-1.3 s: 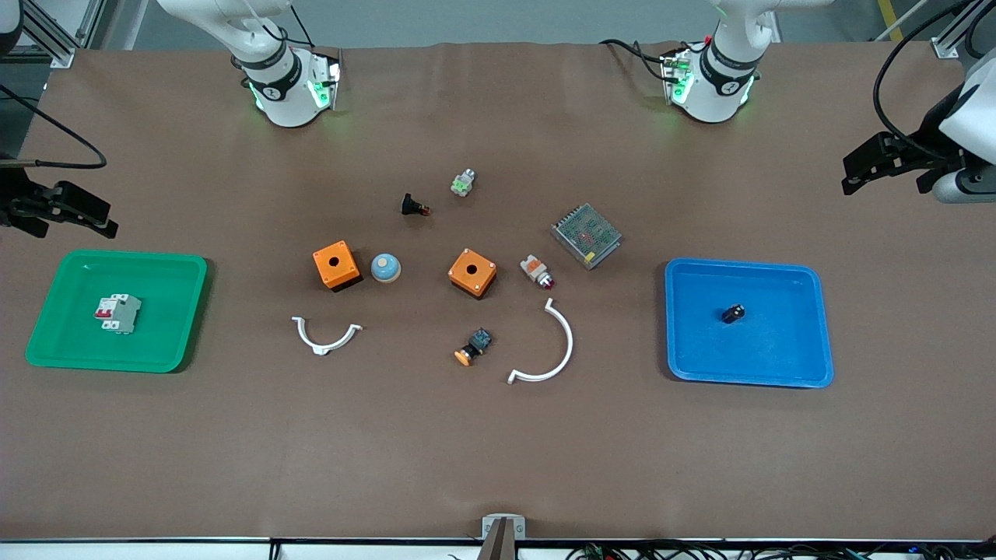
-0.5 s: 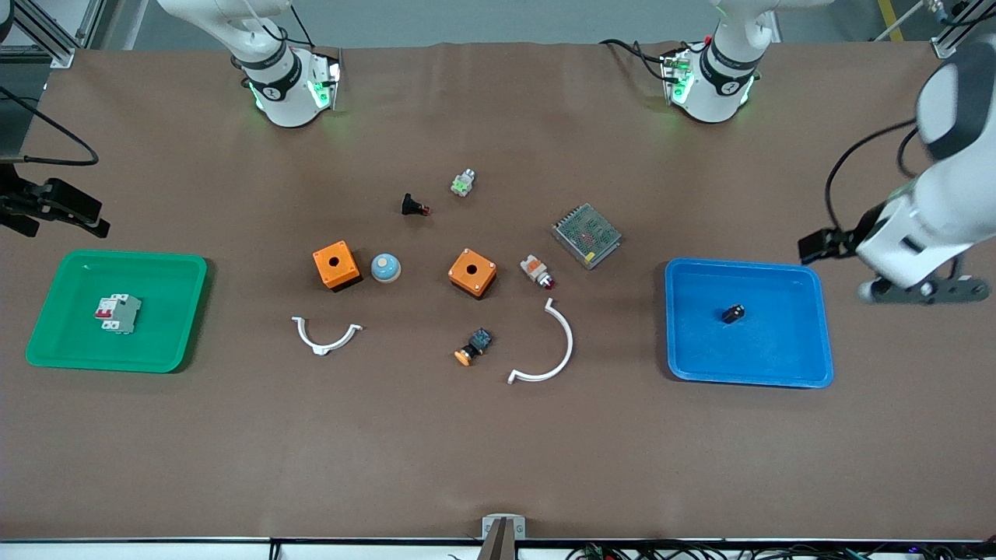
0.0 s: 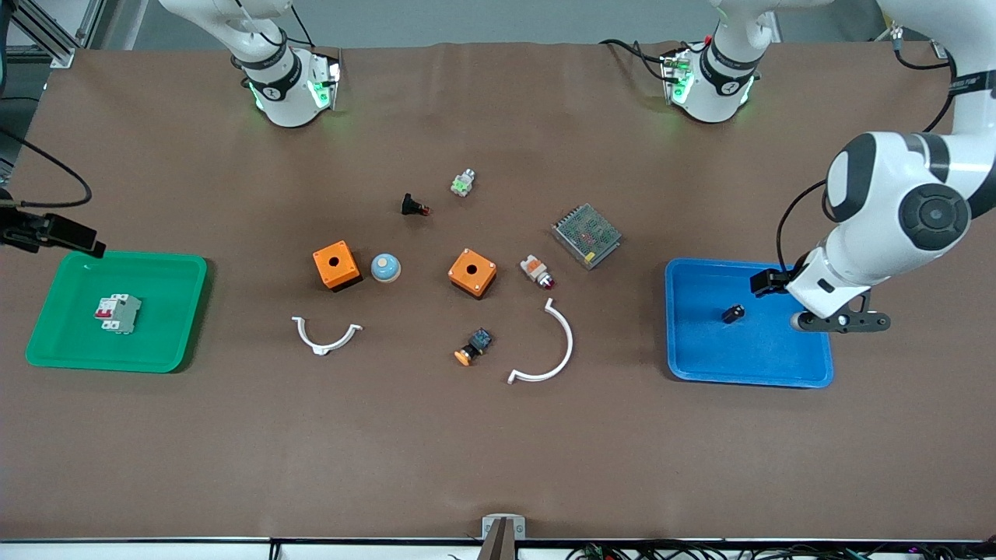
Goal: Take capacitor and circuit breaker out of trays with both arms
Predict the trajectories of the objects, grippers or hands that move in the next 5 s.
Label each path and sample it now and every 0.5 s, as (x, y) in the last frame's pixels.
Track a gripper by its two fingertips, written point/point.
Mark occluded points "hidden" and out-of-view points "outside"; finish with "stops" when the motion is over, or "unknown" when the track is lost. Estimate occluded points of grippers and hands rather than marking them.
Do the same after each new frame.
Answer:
small black capacitor: (733, 313) (733, 313) (733, 313) (733, 313) (733, 313) (733, 313) (735, 314) (717, 310) (653, 299) (597, 292) (580, 295)
robot's left gripper: (760, 293)/(811, 293) (742, 295)/(785, 294) (732, 306)/(766, 305) (727, 311)/(756, 310) (725, 312)/(751, 311) (725, 312)/(745, 312) (729, 317)/(744, 316) (721, 313)/(737, 312) (655, 303)/(671, 301) (594, 295)/(609, 291) (583, 297)/(597, 293)
robot's right gripper: (42, 247)/(101, 252) (58, 269)/(114, 274) (80, 291)/(129, 298) (76, 292)/(125, 300) (17, 295)/(71, 304) outside/(31, 295) (22, 304)/(70, 309) (47, 302)/(91, 305) (67, 304)/(109, 306) (84, 307)/(125, 308) (91, 309)/(131, 310)

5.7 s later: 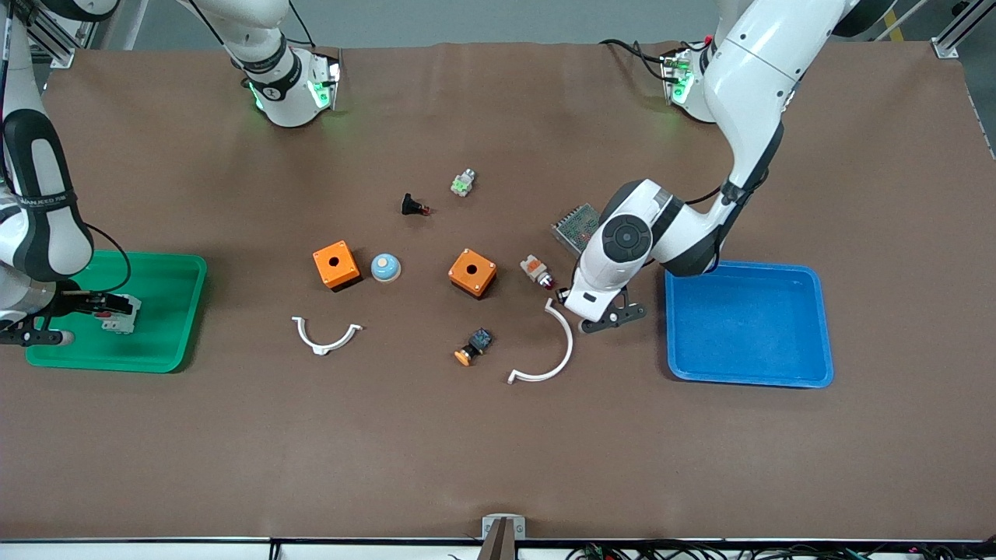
white circuit breaker with red switch: (118, 313) (118, 313) (118, 313) (119, 313) (123, 311) (126, 308) (212, 297) (321, 286) (395, 301) (412, 304) (415, 309)
robot's left gripper: (574, 302)/(589, 297) (576, 315)/(616, 302) (654, 333)/(702, 316) (747, 313)/(804, 300) (809, 242)/(873, 231) (864, 183)/(932, 182) (871, 176)/(940, 174) (844, 180)/(910, 178) (837, 181)/(906, 179) (844, 186)/(911, 184) (833, 200)/(899, 199)
robot's right gripper: (91, 309)/(127, 309) (92, 309)/(125, 309) (96, 309)/(123, 310) (102, 310)/(119, 310) (109, 311)/(126, 310) (107, 309)/(127, 307) (190, 297)/(210, 298) (308, 282)/(328, 287) (384, 295)/(402, 301) (404, 298)/(421, 301) (405, 304)/(422, 307)

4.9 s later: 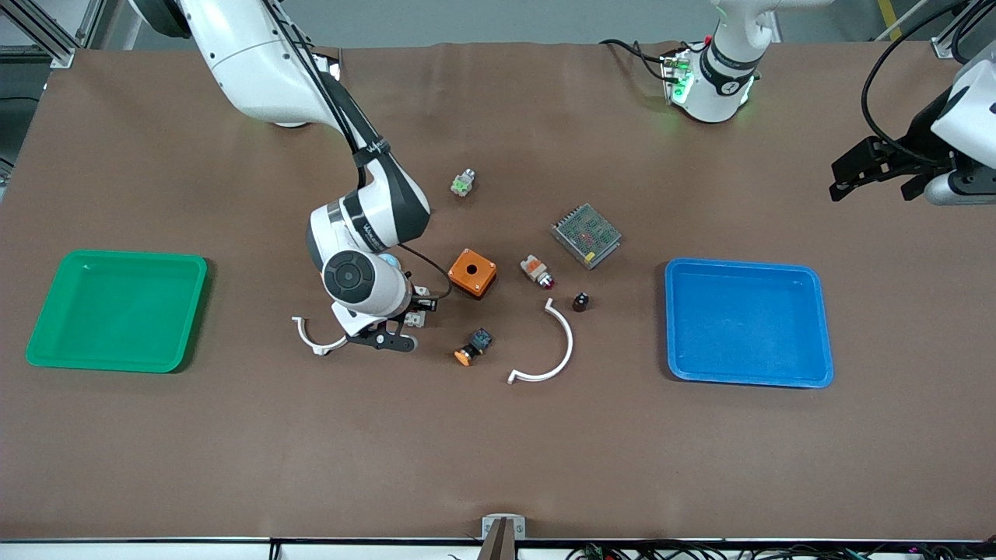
robot's right gripper: (404, 302)/(421, 305) (406, 306)/(423, 309) (402, 308)/(426, 312) (356, 301)/(400, 309) (239, 284)/(290, 288) (150, 247)/(206, 243) (84, 239)/(142, 235) (28, 237)/(96, 230) (1, 235)/(74, 229) outside/(67, 238) outside/(59, 229)

